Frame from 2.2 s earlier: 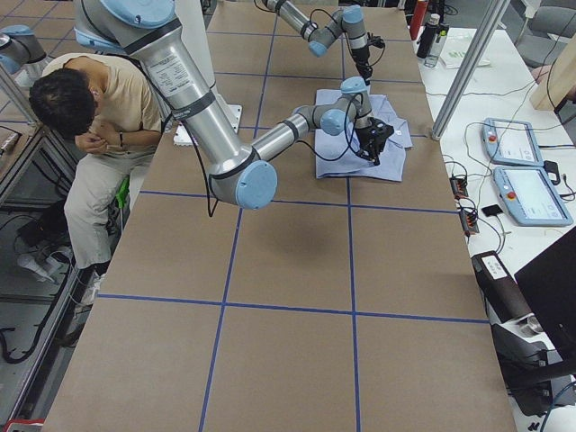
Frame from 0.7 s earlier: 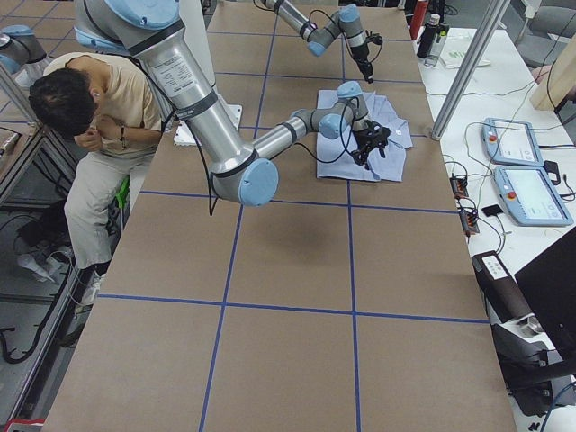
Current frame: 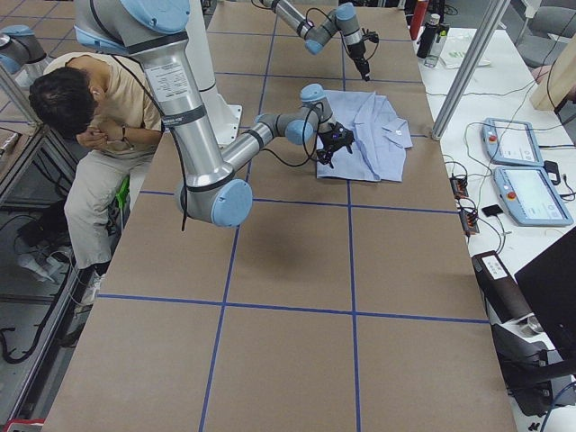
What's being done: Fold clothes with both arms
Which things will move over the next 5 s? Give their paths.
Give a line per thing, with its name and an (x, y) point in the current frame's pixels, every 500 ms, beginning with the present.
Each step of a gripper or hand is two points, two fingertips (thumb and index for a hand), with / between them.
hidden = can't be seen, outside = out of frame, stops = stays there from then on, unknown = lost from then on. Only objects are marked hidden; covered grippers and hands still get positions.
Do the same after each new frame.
hand on the left: (99, 132)/(106, 137) (100, 132)/(107, 136) (99, 131)/(106, 136) (97, 131)/(105, 136) (96, 131)/(103, 136) (102, 135)/(109, 139) (110, 139)/(117, 144) (117, 143)/(125, 148) stops
robot's right gripper: (350, 154)/(333, 167) (366, 155)/(348, 169) (388, 165)/(371, 179) (391, 168)/(376, 181) (387, 174)/(380, 181) (390, 173)/(390, 174) (398, 166)/(398, 166) (400, 177)/(400, 177) (400, 173)/(399, 174) (403, 158)/(392, 168) (374, 163)/(361, 174)

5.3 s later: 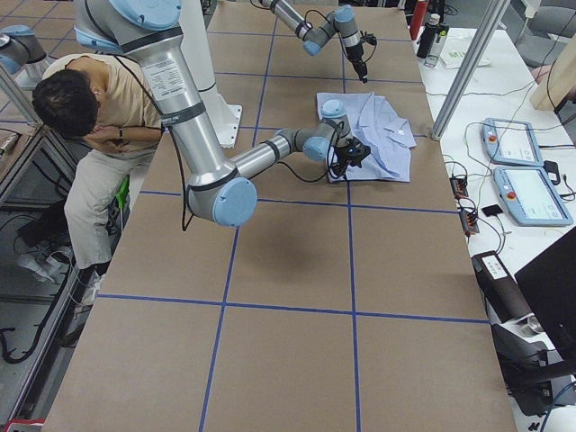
light blue shirt: (365, 138) (365, 138) (365, 138) (365, 138) (365, 138) (365, 138) (364, 137) (351, 138) (317, 145) (297, 149) (297, 149)
hand on the left: (115, 145)/(122, 150) (111, 141)/(118, 146) (106, 137)/(114, 142) (102, 133)/(109, 138) (101, 134)/(109, 139) (101, 134)/(109, 139) (101, 134)/(110, 138) (101, 133)/(111, 138) (101, 134)/(111, 139) (100, 134)/(109, 140) (98, 135)/(106, 140)
robot's left gripper: (362, 81)/(365, 84) (362, 81)/(365, 84) (362, 81)/(365, 84) (362, 81)/(365, 84) (362, 81)/(365, 84) (361, 81)/(364, 83) (361, 81)/(364, 83) (361, 80)/(364, 82) (360, 79)/(362, 82) (346, 77)/(349, 78) (316, 87)/(321, 89)
robot's right gripper: (360, 167)/(347, 178) (347, 172)/(333, 183) (343, 173)/(330, 184) (337, 174)/(324, 184) (337, 176)/(327, 183) (338, 178)/(332, 183) (336, 176)/(335, 177) (307, 159)/(307, 159) (254, 150)/(253, 150) (228, 146)/(223, 149) (255, 128)/(239, 138)

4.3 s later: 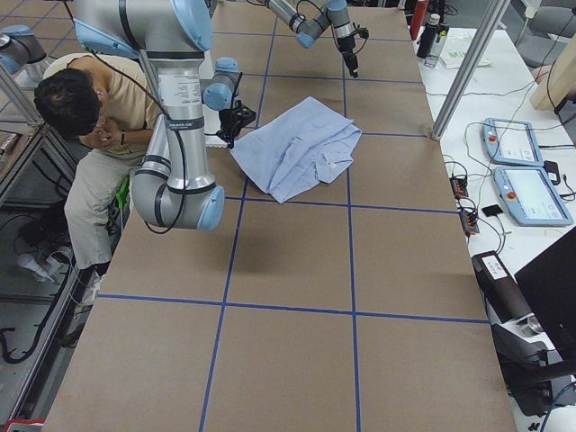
light blue shirt: (298, 149) (297, 149) (296, 149) (295, 149) (296, 149) (296, 149) (305, 143) (318, 135) (323, 135) (328, 134) (331, 134)
hand on the left: (102, 134)/(111, 139) (99, 134)/(107, 140) (96, 135)/(104, 141) (94, 135)/(101, 141) (96, 135)/(104, 141) (99, 136)/(106, 141) (100, 136)/(107, 142) (98, 137)/(104, 144) (93, 139)/(96, 147) (89, 141)/(88, 151) (87, 143)/(84, 154)
hand on the right: (100, 125)/(94, 135) (100, 126)/(94, 135) (101, 127)/(94, 135) (101, 129)/(94, 137) (102, 132)/(95, 143) (102, 136)/(96, 150) (103, 138)/(96, 153) (99, 138)/(92, 152) (90, 138)/(82, 151) (81, 138)/(71, 150) (74, 138)/(63, 149)
robot's left gripper: (353, 77)/(356, 79) (328, 81)/(332, 83) (309, 94)/(313, 96) (307, 97)/(312, 99) (307, 98)/(311, 100) (309, 100)/(309, 100) (327, 96)/(327, 96) (372, 96)/(372, 96) (389, 99)/(389, 100) (392, 98)/(393, 99) (379, 75)/(384, 78)
robot's right gripper: (232, 148)/(232, 148) (238, 135)/(226, 143) (274, 124)/(258, 135) (282, 127)/(267, 138) (285, 127)/(270, 139) (287, 126)/(272, 138) (289, 125)/(274, 137) (292, 125)/(277, 138) (299, 126)/(284, 139) (303, 124)/(290, 139) (297, 120)/(286, 135)

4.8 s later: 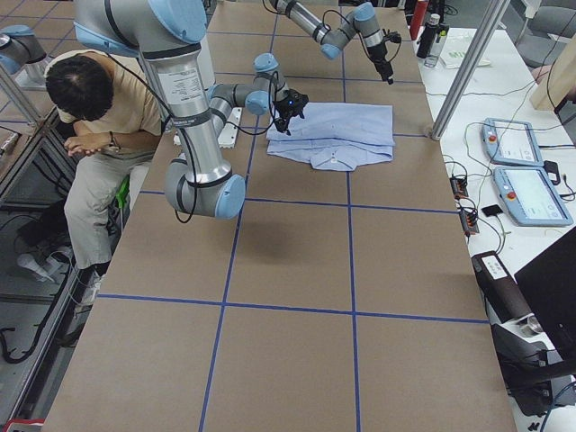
hand on the left: (85, 142)/(82, 153) (91, 145)/(87, 156) (97, 147)/(92, 158) (101, 150)/(96, 160) (101, 150)/(96, 161) (102, 151)/(95, 162) (103, 150)/(99, 160) (104, 148)/(101, 158) (96, 151)/(87, 165) (95, 148)/(86, 164) (94, 145)/(86, 163)
hand on the right: (75, 138)/(64, 149) (74, 137)/(63, 149) (73, 137)/(61, 150) (73, 137)/(60, 151) (73, 138)/(60, 152) (73, 138)/(60, 153) (78, 141)/(68, 154) (84, 144)/(77, 156) (76, 143)/(67, 160) (81, 142)/(73, 160) (86, 142)/(80, 160)
robot's left gripper: (386, 82)/(390, 85) (370, 68)/(374, 70) stops
robot's right gripper: (302, 119)/(290, 135) (282, 122)/(277, 135) (275, 128)/(278, 135) (277, 133)/(281, 139) (278, 136)/(280, 138) (282, 137)/(282, 137) (282, 147)/(282, 147) (278, 154)/(278, 154) (281, 149)/(285, 157) (290, 143)/(296, 152) (292, 147)/(298, 156)

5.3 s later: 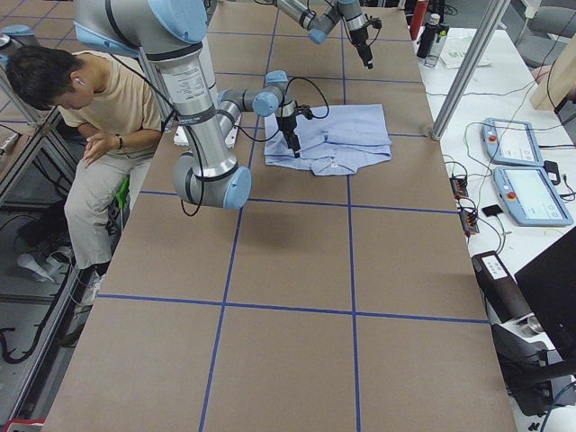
hand on the left: (94, 144)/(86, 162) (100, 156)/(95, 173) (107, 168)/(103, 183) (98, 156)/(90, 173) (96, 145)/(86, 166) (98, 144)/(88, 166) (100, 148)/(90, 171) stops
hand on the right: (89, 141)/(84, 160) (90, 147)/(86, 164) (92, 153)/(88, 168) (88, 153)/(79, 165) (90, 149)/(78, 167) (93, 149)/(82, 171) (94, 151)/(85, 174) (95, 153)/(85, 176) (94, 154)/(82, 175) (94, 154)/(82, 174) (97, 153)/(86, 171)
robot's right gripper: (291, 149)/(298, 158) (292, 153)/(300, 161) (295, 163)/(304, 171) (302, 156)/(312, 165) (313, 138)/(322, 147) (317, 139)/(324, 148) (321, 156)/(329, 165) (328, 166)/(339, 175) (318, 148)/(327, 157) (308, 146)/(316, 155) (300, 150)/(308, 159)

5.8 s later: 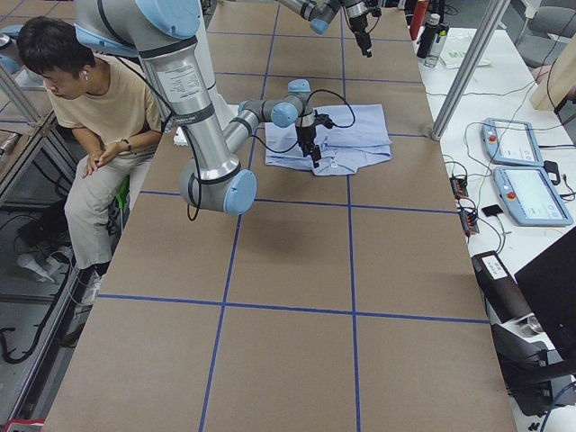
hand on the left: (98, 157)/(88, 175) (104, 140)/(91, 164) (103, 140)/(90, 163) (100, 146)/(87, 166) (103, 144)/(90, 166) (106, 142)/(94, 166) (106, 140)/(93, 165) (104, 138)/(89, 162) (97, 136)/(81, 158) (87, 133)/(70, 154) (76, 131)/(59, 149)
hand on the right: (100, 150)/(94, 167) (98, 146)/(87, 165) (98, 144)/(87, 165) (100, 144)/(89, 165) (101, 145)/(90, 168) (101, 146)/(91, 171) (100, 146)/(88, 171) (96, 143)/(83, 166) (90, 140)/(76, 160) (82, 136)/(67, 153) (74, 131)/(59, 147)
robot's left gripper: (365, 57)/(369, 59) (366, 53)/(370, 55) (366, 52)/(370, 54) (364, 52)/(368, 53) (363, 52)/(368, 53) (363, 52)/(368, 53) (364, 51)/(368, 52) (360, 46)/(364, 47) stops
robot's right gripper: (307, 159)/(316, 168) (315, 167)/(326, 176) (327, 142)/(337, 152) (332, 129)/(340, 138) (332, 143)/(340, 151) (340, 166)/(352, 174) (344, 171)/(357, 180) (336, 155)/(344, 166) (319, 144)/(314, 158) (295, 146)/(282, 160) (284, 154)/(269, 165)

